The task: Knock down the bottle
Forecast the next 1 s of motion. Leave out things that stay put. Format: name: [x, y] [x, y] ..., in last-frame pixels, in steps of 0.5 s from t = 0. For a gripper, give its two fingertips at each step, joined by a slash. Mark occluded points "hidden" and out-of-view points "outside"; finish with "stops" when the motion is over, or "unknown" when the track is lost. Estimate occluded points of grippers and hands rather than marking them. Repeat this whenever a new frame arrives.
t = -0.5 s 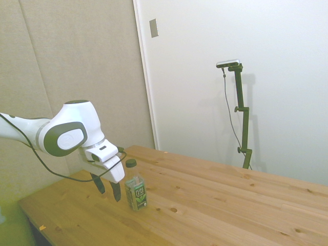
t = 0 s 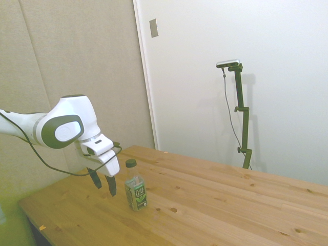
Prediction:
gripper: [112, 191]/[99, 184] [111, 178]/[103, 173] [121, 176]/[118, 173]

